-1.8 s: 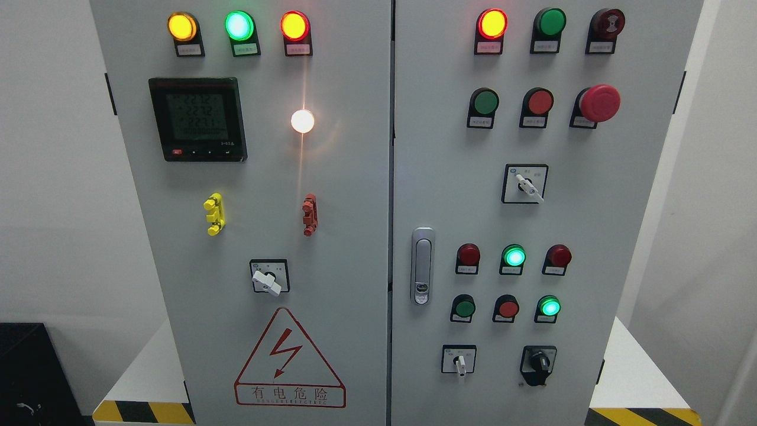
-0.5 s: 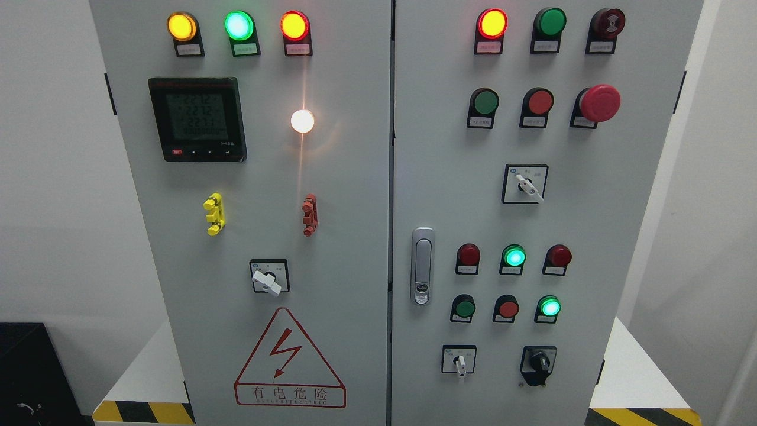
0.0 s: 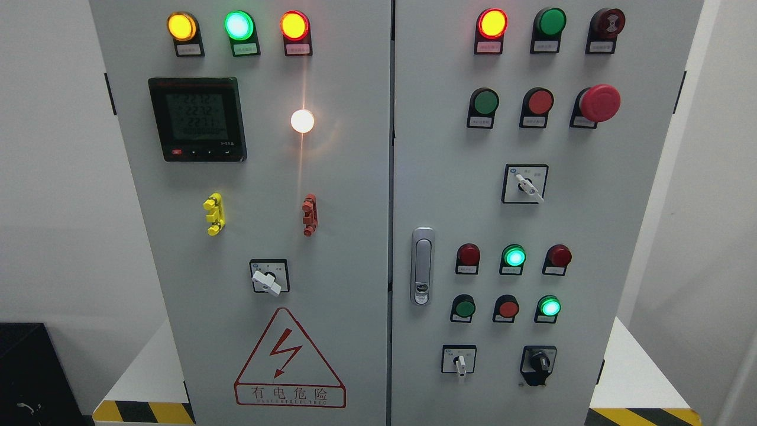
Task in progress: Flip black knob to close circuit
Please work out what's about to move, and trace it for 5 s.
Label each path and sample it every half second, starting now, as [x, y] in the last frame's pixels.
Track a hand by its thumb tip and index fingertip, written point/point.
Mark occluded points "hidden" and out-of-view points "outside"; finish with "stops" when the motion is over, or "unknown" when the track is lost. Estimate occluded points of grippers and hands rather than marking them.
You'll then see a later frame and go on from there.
grey robot hand: outside outside outside outside outside outside outside outside [502, 418]/[549, 411] [506, 404]/[556, 396] [514, 385]/[563, 378]

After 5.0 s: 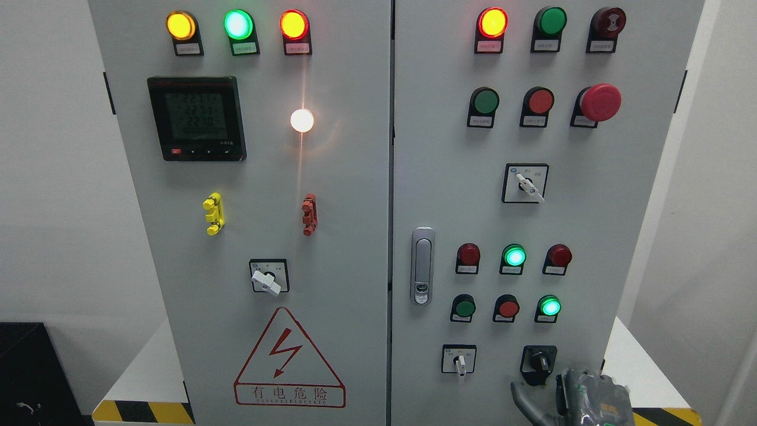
grey robot hand: [515, 385]/[563, 377] [522, 379]/[571, 373] [526, 377]/[576, 371] [528, 377]/[578, 371] [529, 377]/[580, 372] [534, 379]/[584, 373] [538, 380]/[589, 375] [542, 381]/[593, 375] stops

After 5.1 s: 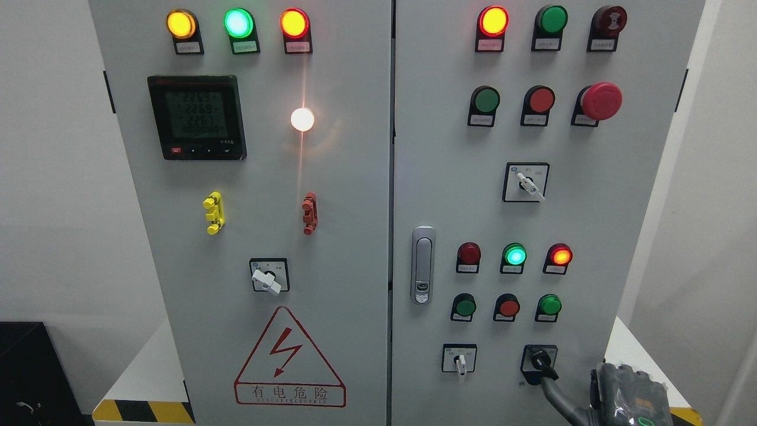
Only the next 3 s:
grey robot hand: [545, 380]/[597, 373] [542, 379]/[594, 372] [529, 373]/[582, 368] [522, 382]/[573, 378] [516, 392]/[563, 388] [526, 417]/[561, 417] outside

